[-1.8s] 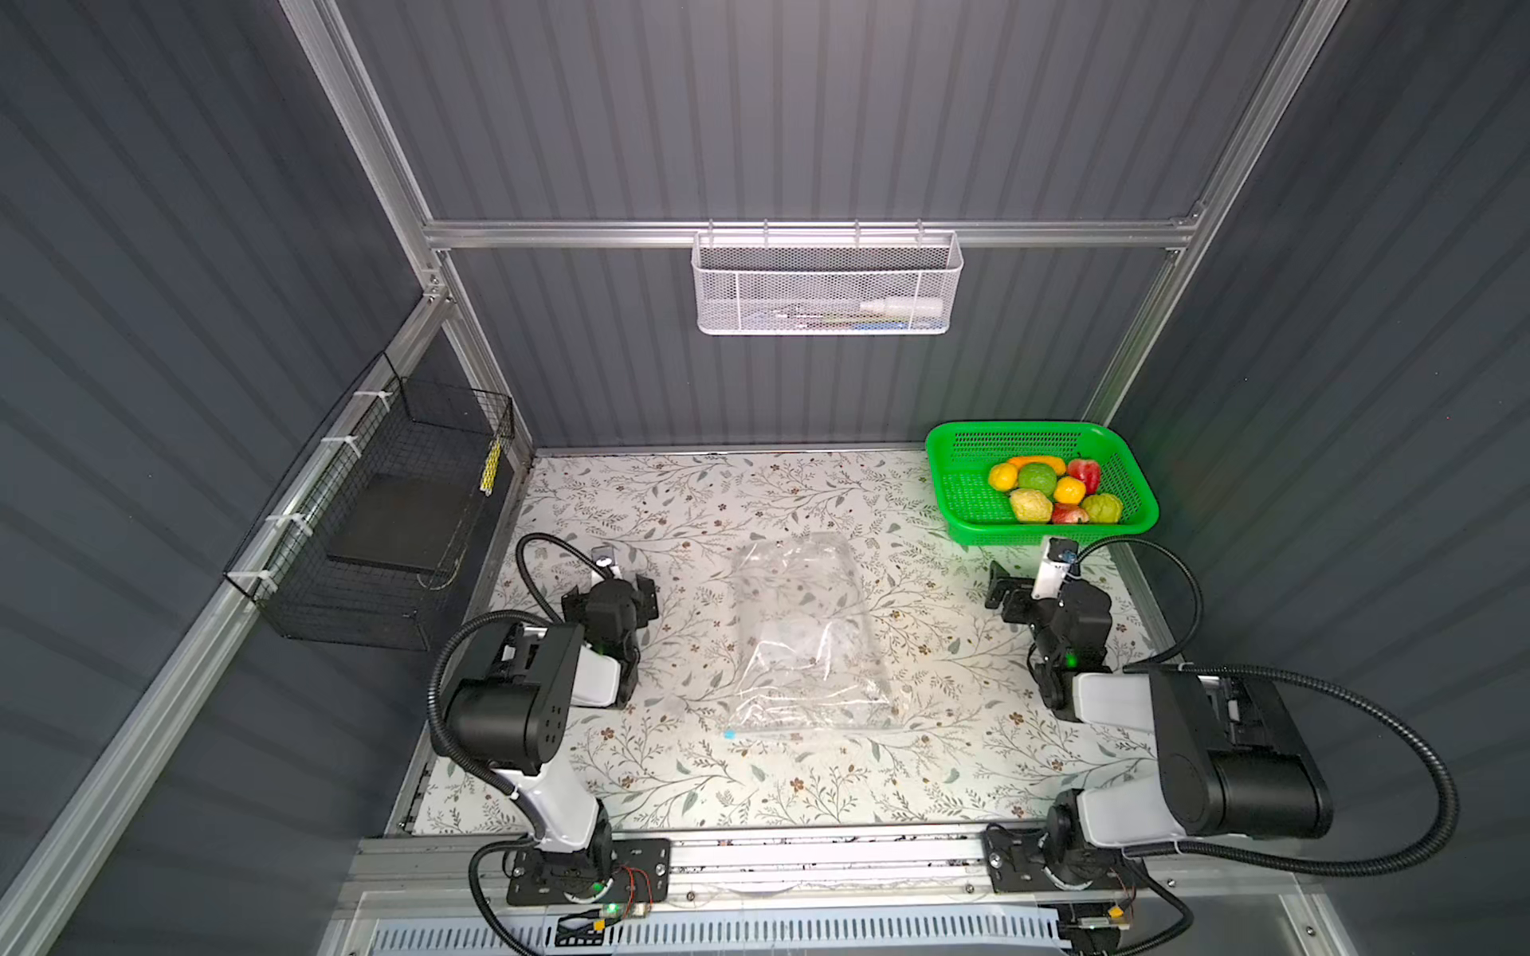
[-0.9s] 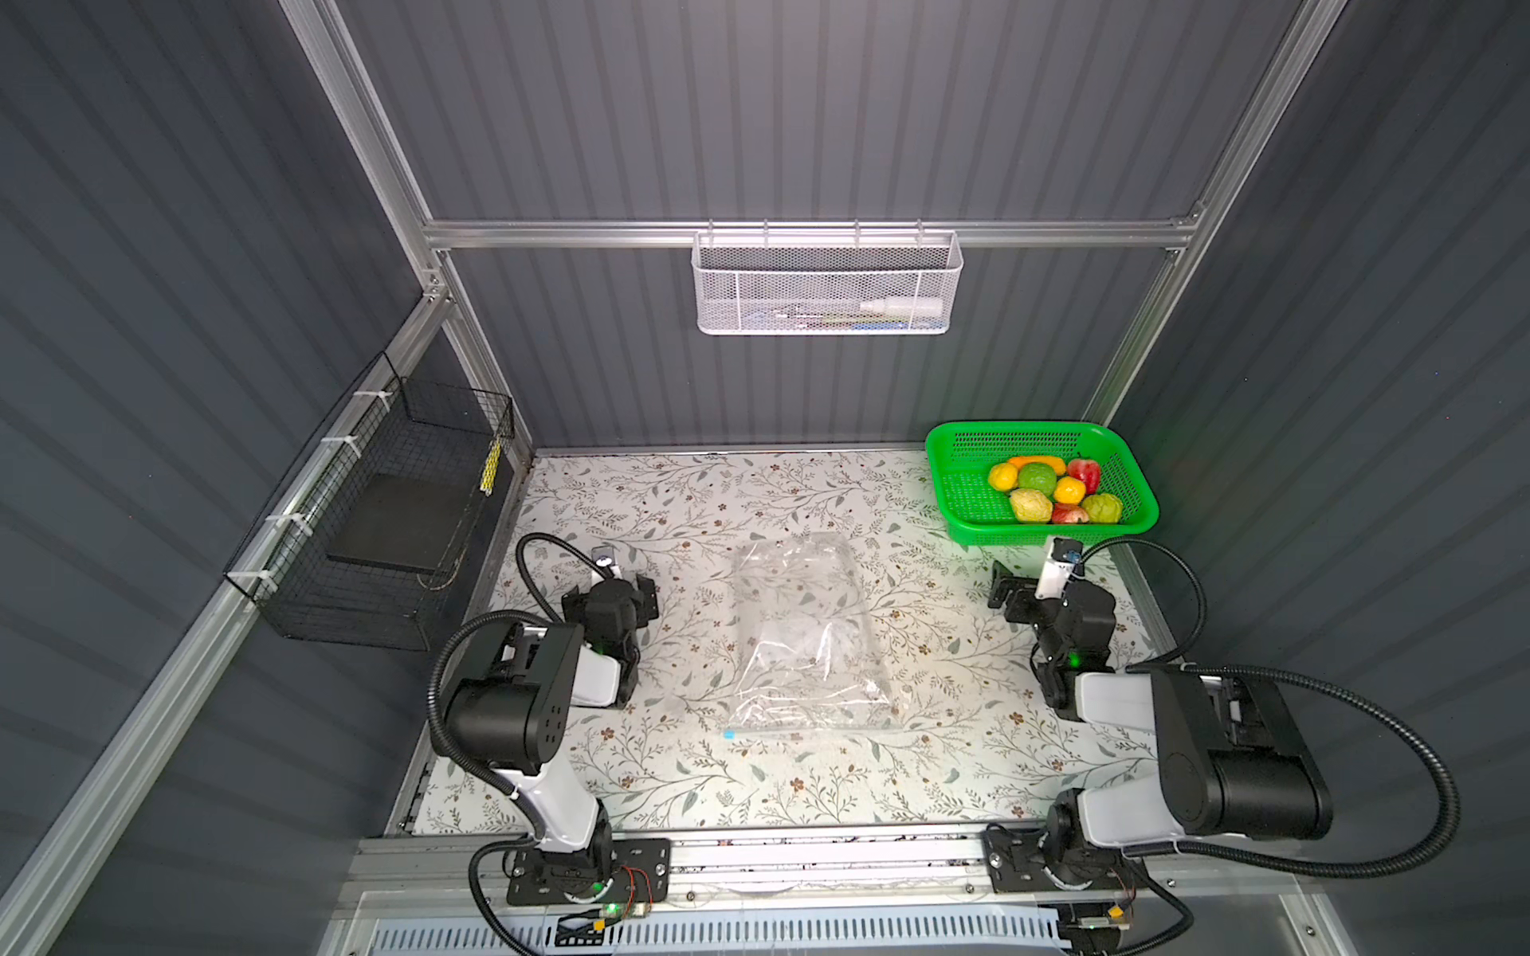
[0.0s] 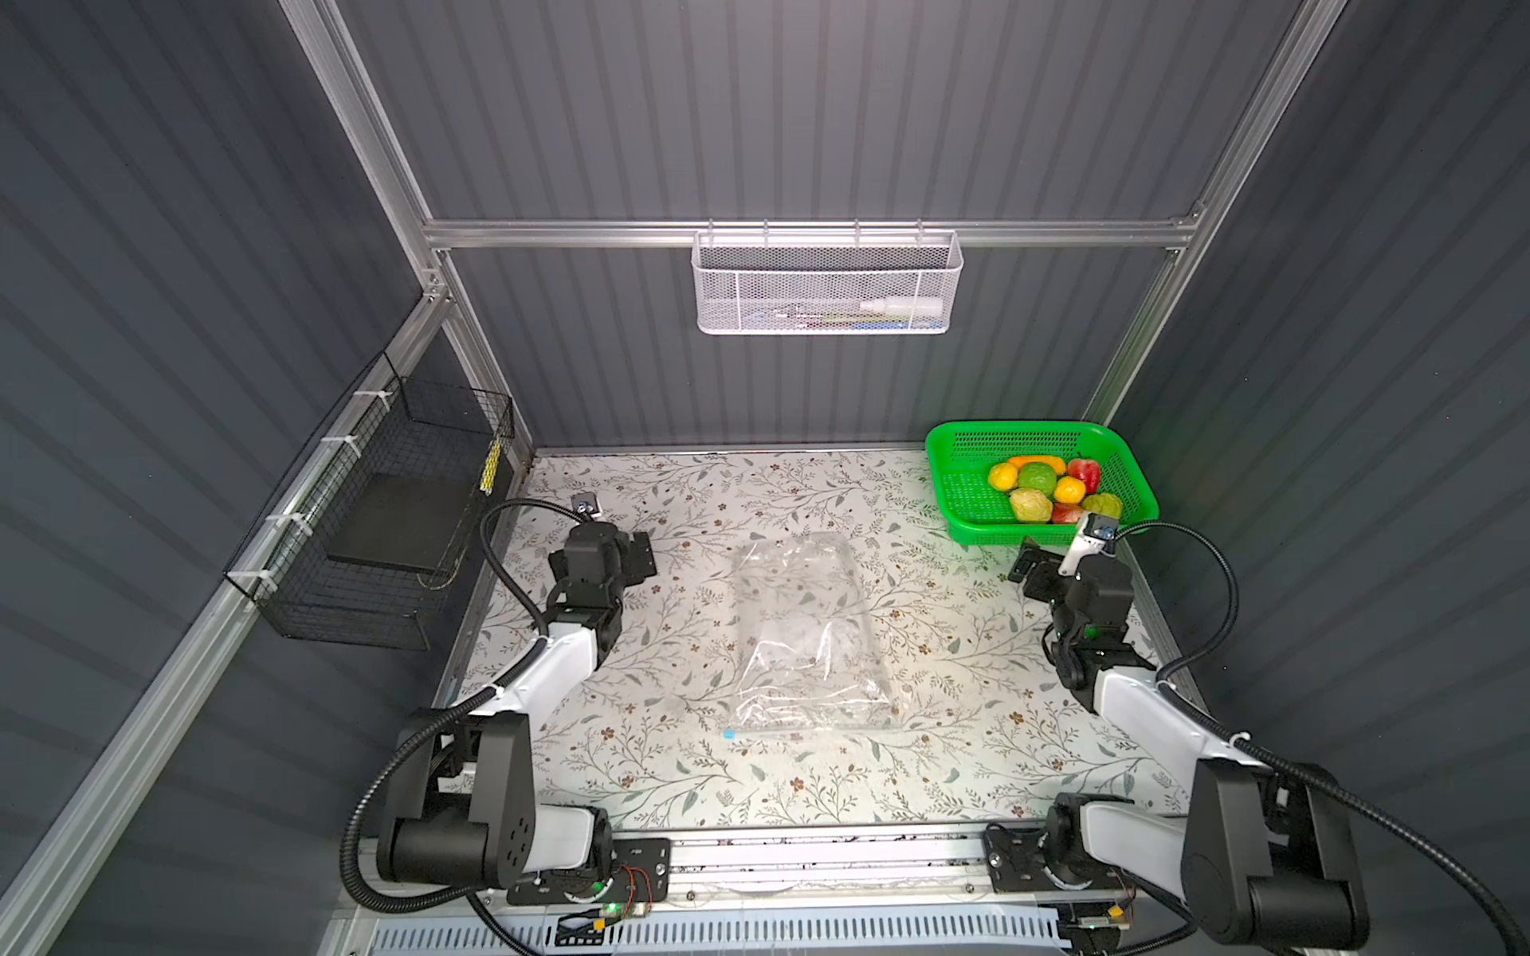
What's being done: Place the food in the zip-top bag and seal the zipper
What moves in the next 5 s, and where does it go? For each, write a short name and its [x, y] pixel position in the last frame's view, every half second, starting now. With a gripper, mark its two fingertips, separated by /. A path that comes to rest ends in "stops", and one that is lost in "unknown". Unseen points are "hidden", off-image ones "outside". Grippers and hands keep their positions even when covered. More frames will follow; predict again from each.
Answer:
clear zip-top bag: [806, 631] [806, 631] [806, 631] [793, 621] [744, 621] [733, 621] [732, 619] [731, 619] [730, 619] [725, 605] [741, 573]
robot's left gripper: [578, 549]/[638, 537] [688, 587]/[740, 579] [748, 598]/[780, 594] [749, 584]/[750, 584] [678, 608]/[692, 593] [669, 574]/[711, 558] [769, 594]/[802, 614] [812, 644]/[834, 675] [796, 658]/[807, 676] [792, 651]/[793, 652] [803, 576]/[804, 576]
robot's right gripper: [1029, 538]/[1090, 554] [932, 550]/[984, 558] [907, 579]/[958, 588] [910, 578]/[961, 586] [901, 578]/[949, 586] [890, 582]/[934, 590] [912, 574]/[957, 595] [943, 570]/[983, 599] [945, 571]/[984, 601] [932, 566]/[967, 591] [847, 562]/[868, 575]

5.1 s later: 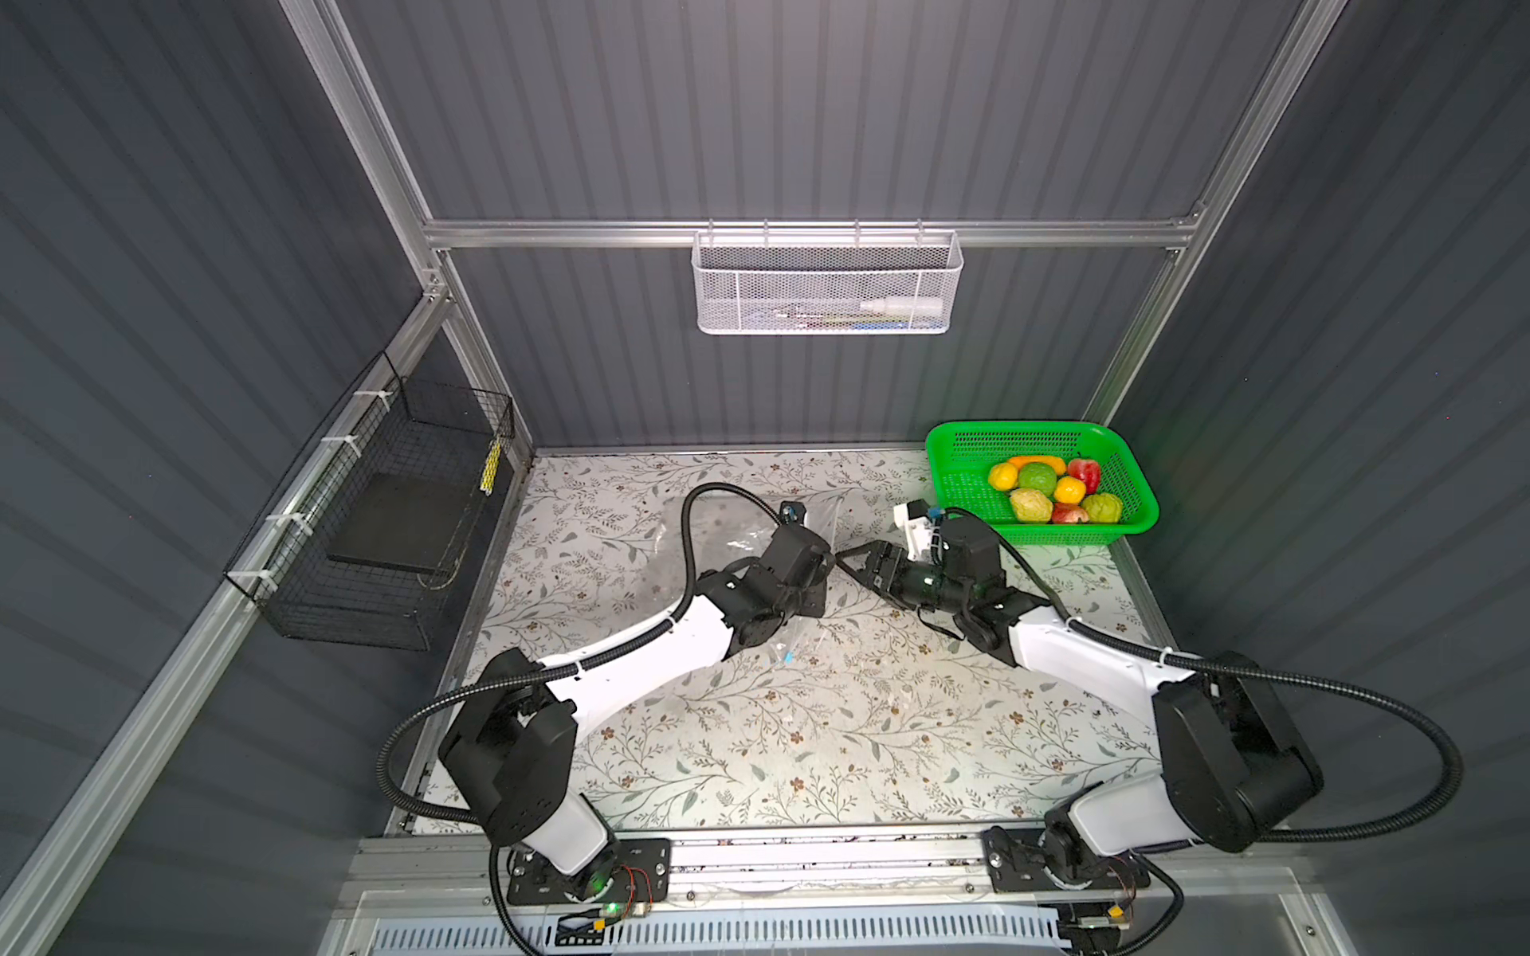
clear zip-top bag: [743, 569] [746, 564] [721, 562] [702, 562] [698, 565] stops
green plastic basket: [1040, 480] [1040, 480] [1040, 480] [1040, 480] [1040, 480] [1040, 480] [1040, 480] [1040, 482] [1018, 510] [994, 539] [977, 560]
pale yellow fruit: [1030, 504] [1030, 504] [1030, 504] [1030, 504] [1030, 504] hidden hidden hidden hidden hidden [975, 586]
orange carrot: [1035, 466] [1035, 466] [1035, 466] [1035, 466] [1035, 466] [1035, 466] [1035, 466] [1035, 466] [1005, 488] [983, 504] hidden
red apple: [1083, 476] [1083, 476] [1083, 476] [1083, 476] [1083, 476] [1083, 476] [1083, 476] [1083, 476] [1052, 491] [1028, 502] hidden
yellow lemon: [1069, 490] [1069, 490] [1069, 490] [1069, 490] [1069, 490] [1069, 490] [1069, 490] [1069, 490] [1045, 510] [1028, 526] hidden
red-yellow peach: [1069, 514] [1069, 514] [1069, 514] [1069, 514] [1069, 514] [1069, 514] hidden hidden hidden hidden [1011, 583]
green pear: [1102, 509] [1102, 509] [1102, 509] [1102, 509] [1102, 509] [1102, 509] [1102, 509] [1102, 509] [1080, 525] [1064, 538] hidden
robot's left gripper: [804, 575]/[805, 575] [804, 564]/[805, 564] [767, 575]/[792, 574] [768, 576]/[769, 576] [753, 579]/[755, 579] [764, 576]/[765, 576] [763, 578]/[764, 577] [754, 578]/[756, 578] stops
robot's right gripper: [837, 558]/[856, 570] [814, 559]/[817, 562] [791, 560]/[791, 560] [786, 561]/[786, 561] [796, 561]/[796, 561] [827, 507]/[853, 511] [916, 493]/[969, 488] [912, 514]/[962, 503] [903, 550]/[950, 543] [859, 631]/[905, 624] [870, 586]/[918, 586]

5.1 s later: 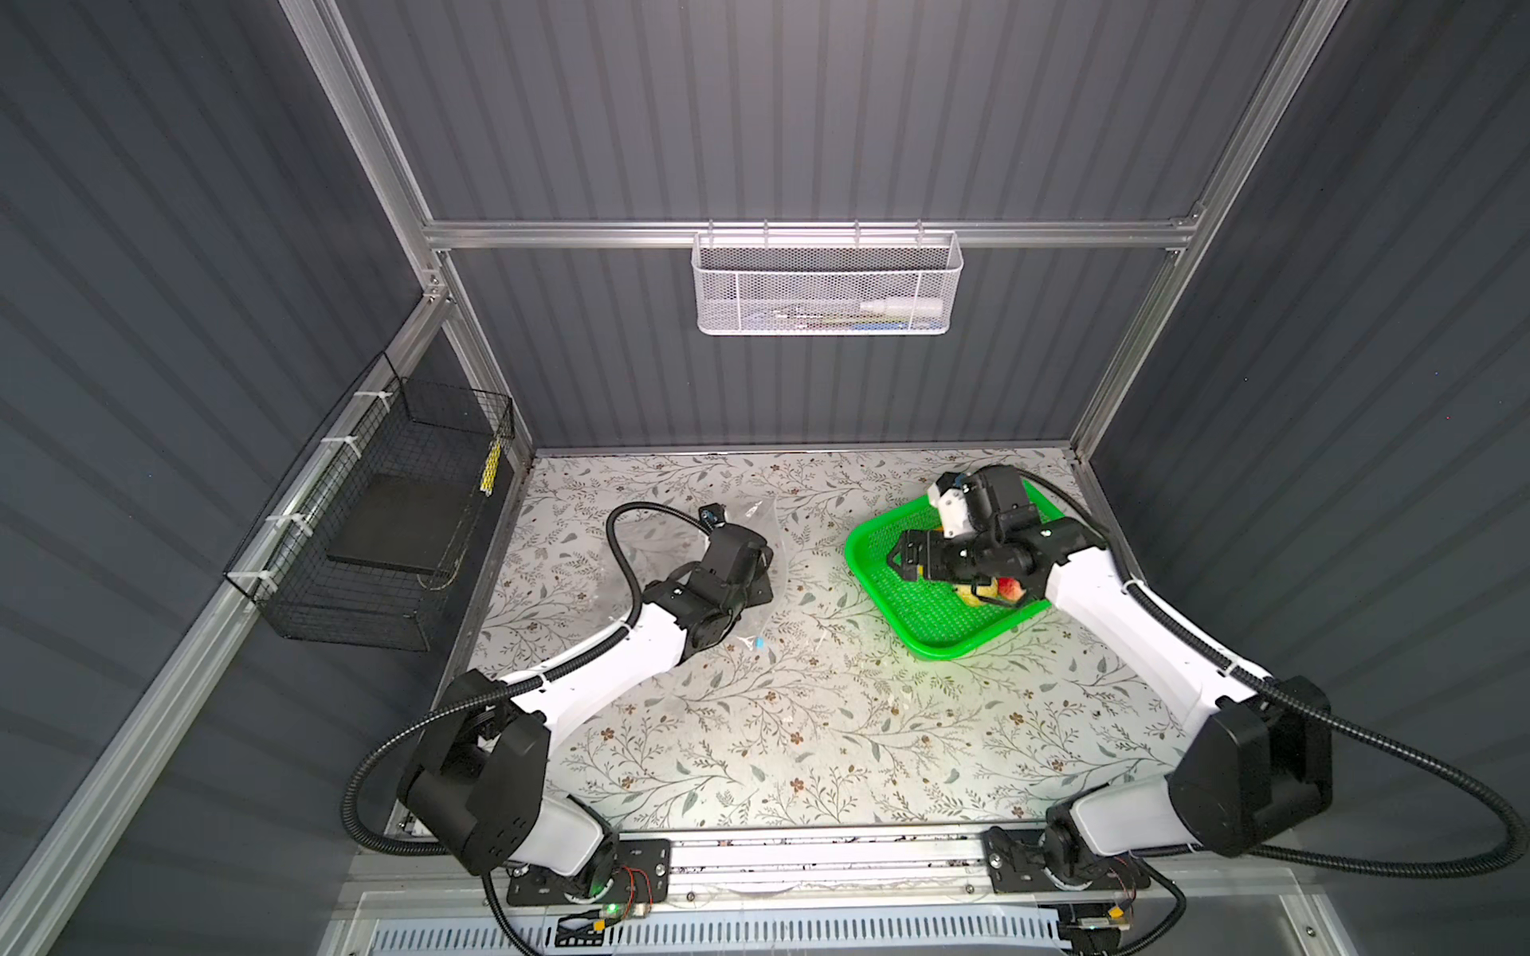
clear zip-top bag: [691, 569] [692, 569] [693, 569] [695, 568] [697, 567] [700, 566] [709, 563] [718, 558] stops
round green fruit: hidden hidden [963, 552] [963, 552] [963, 552] [972, 527] [944, 505] [846, 515] [798, 532] [789, 552] [779, 576]
robot's left gripper: [746, 571]/[747, 570] [747, 569]/[748, 569] [748, 569]/[749, 568] [750, 569]/[751, 568] [751, 566]/[752, 566] [753, 566]/[754, 566] [763, 562]/[764, 561] [769, 551]/[770, 551] stops
robot's right gripper: [887, 558]/[936, 561] [949, 522]/[996, 523] [947, 542]/[991, 539] [944, 552]/[986, 549] [944, 551]/[985, 547] [950, 547]/[982, 545] [953, 488]/[987, 488] [824, 518]/[845, 516] [786, 529]/[805, 529] [784, 550]/[808, 550] [773, 574]/[804, 571]

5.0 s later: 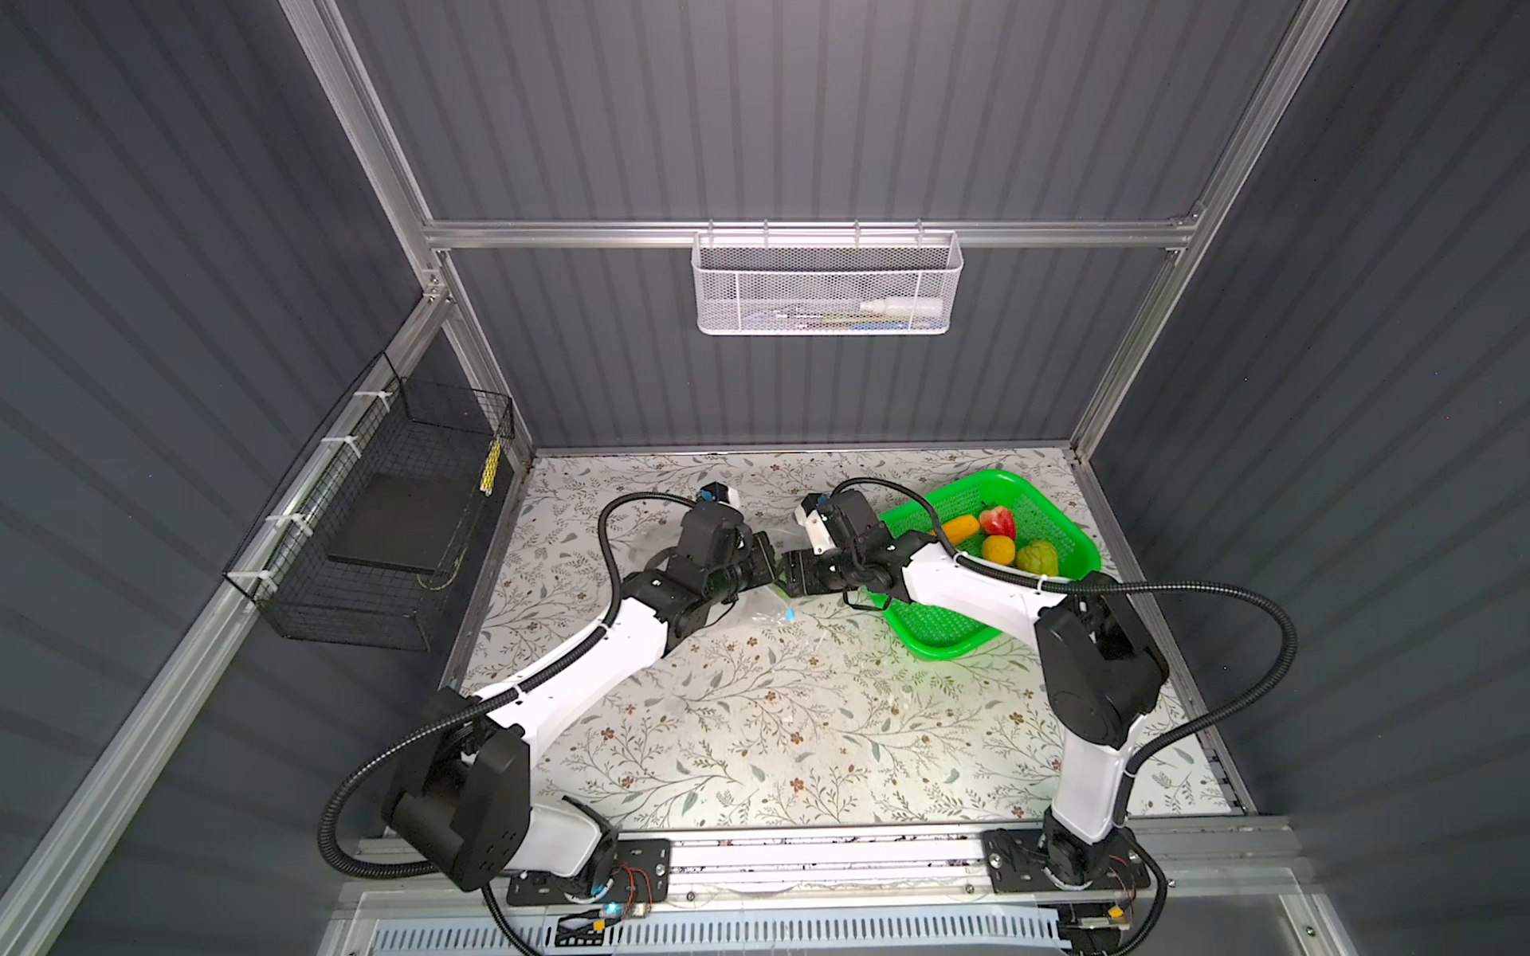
small orange fruit: hidden hidden [925, 559] [925, 559] [925, 559] [925, 559] [928, 559] [937, 556] [935, 537] [869, 518] [798, 530]
robot's right gripper: [773, 575]/[804, 571] [768, 559]/[806, 554] [846, 504]/[888, 506] [904, 551]/[952, 547] [902, 550]/[948, 536] [900, 563]/[941, 549] [909, 559]/[939, 550] [917, 557]/[942, 551] [925, 532]/[952, 530] [852, 506]/[872, 504] [777, 522]/[789, 523]

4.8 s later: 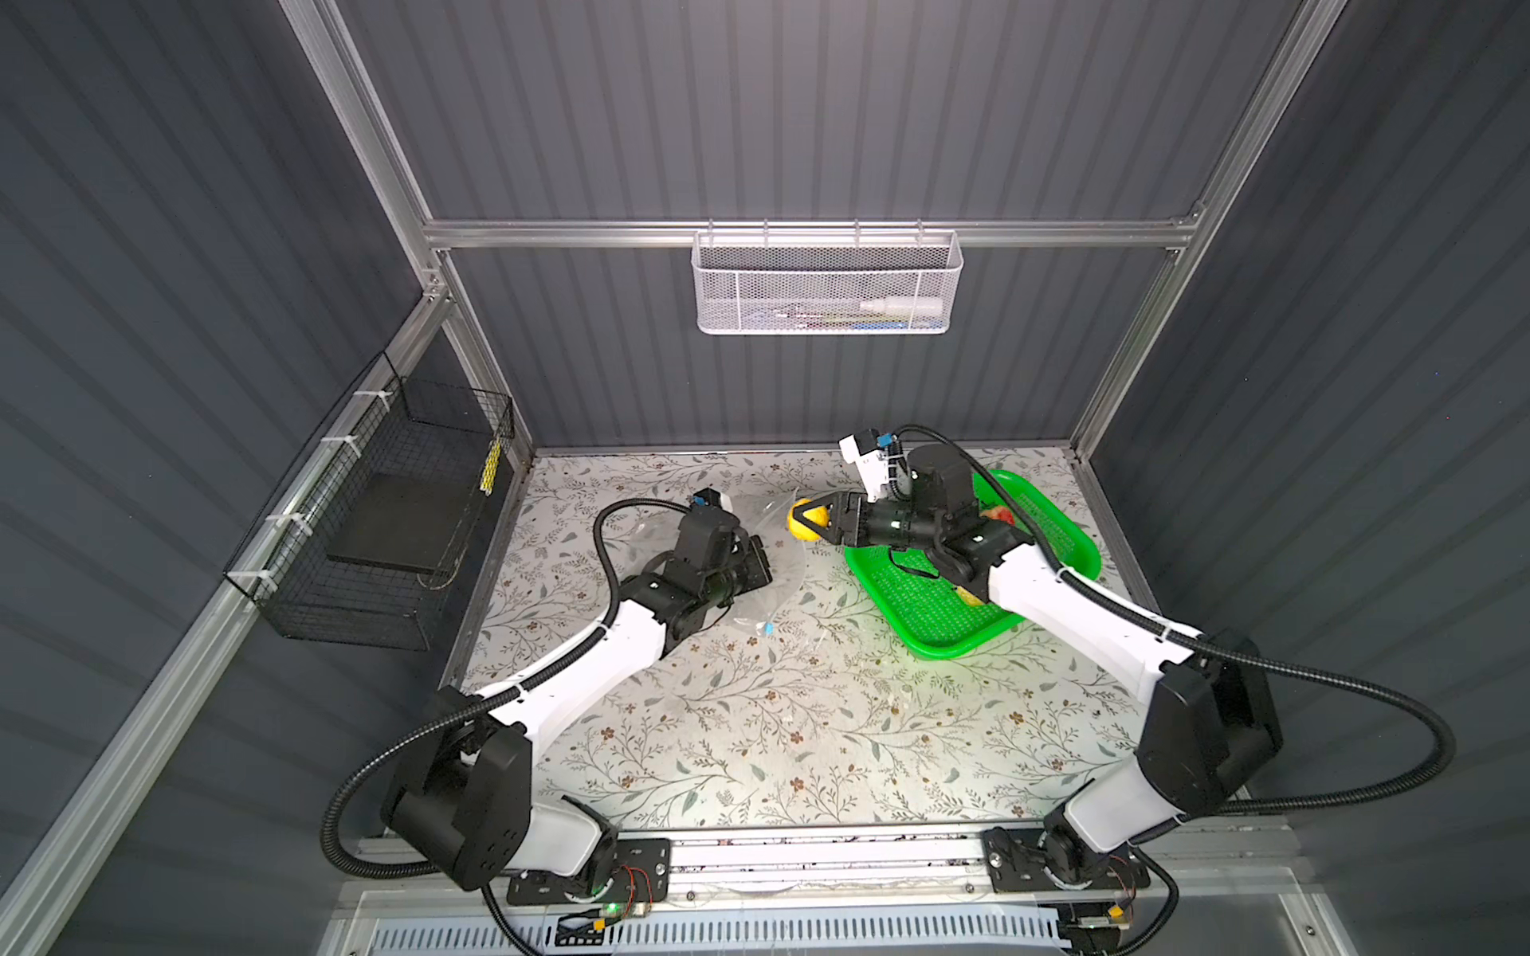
pale yellow fruit: [975, 586] hidden hidden hidden [975, 586] [975, 586] [975, 585] [973, 584] [971, 583] [968, 579] [935, 560]
robot's right gripper: [796, 513]/[810, 512] [774, 530]/[786, 532] [766, 559]/[785, 558] [757, 570]/[791, 563] [829, 501]/[863, 502] [924, 529]/[983, 533] [948, 566]/[1006, 574] [941, 575]/[995, 592] [933, 574]/[984, 591] [946, 571]/[982, 581] [945, 542]/[978, 551]

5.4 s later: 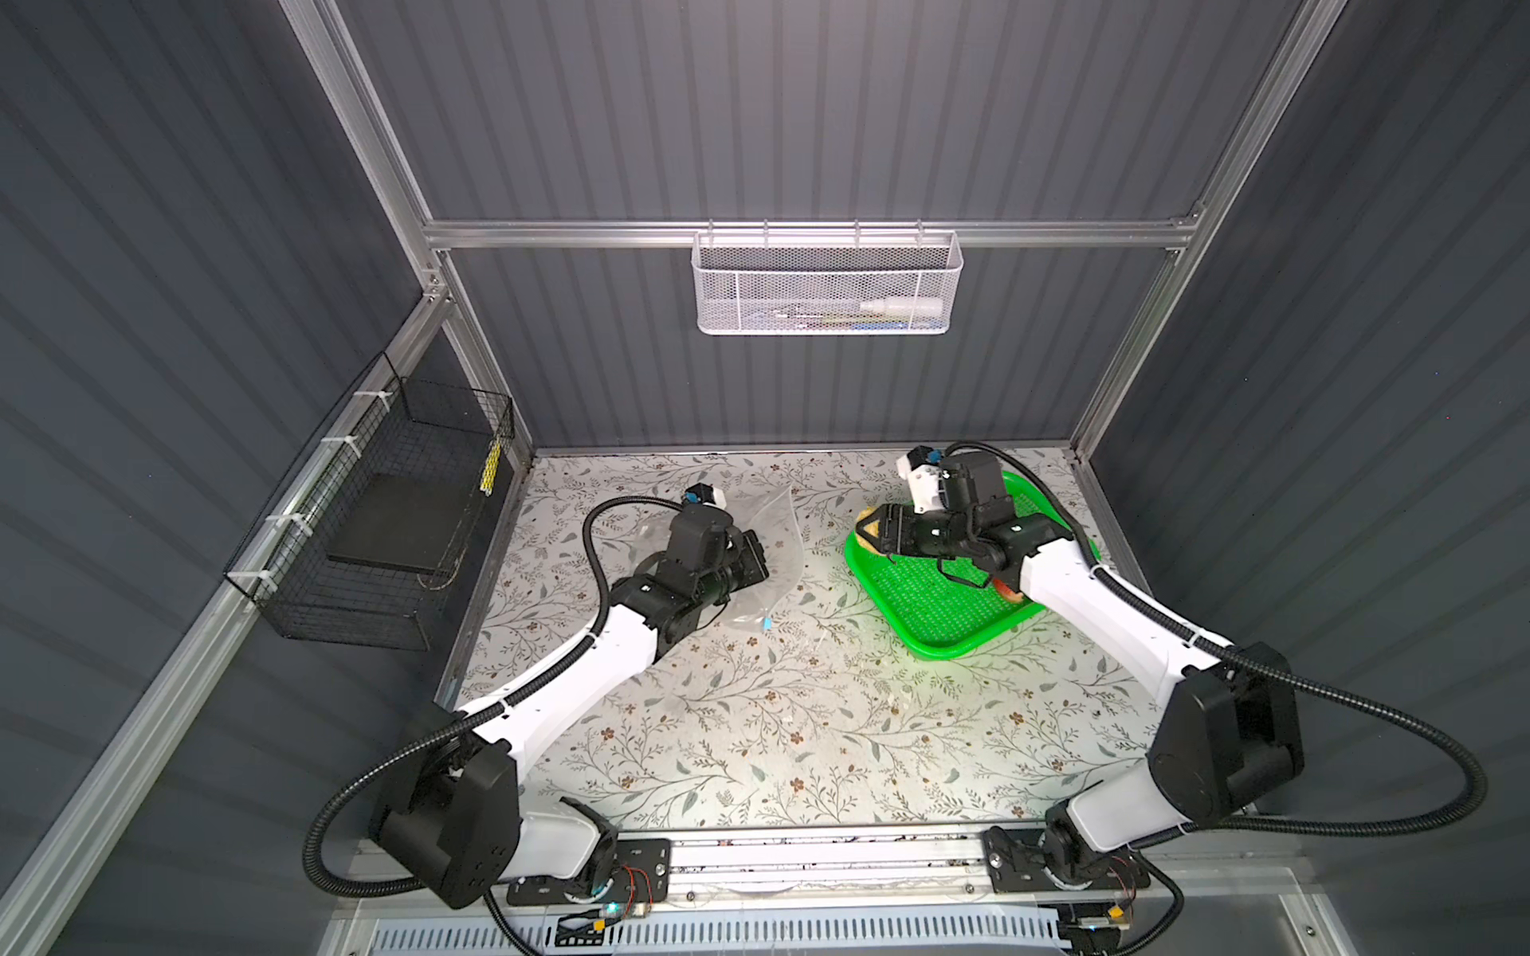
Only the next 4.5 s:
pale yellow fruit: [875, 528] [794, 531] [782, 547] [765, 581] hidden hidden hidden hidden hidden hidden
robot's right gripper: [859, 525]/[886, 527] [781, 532]/[801, 528] [768, 547]/[790, 544] [765, 559]/[802, 549] [802, 508]/[841, 502] [920, 497]/[964, 511] [947, 520]/[986, 540] [945, 520]/[978, 540] [937, 524]/[968, 545] [941, 530]/[960, 543]

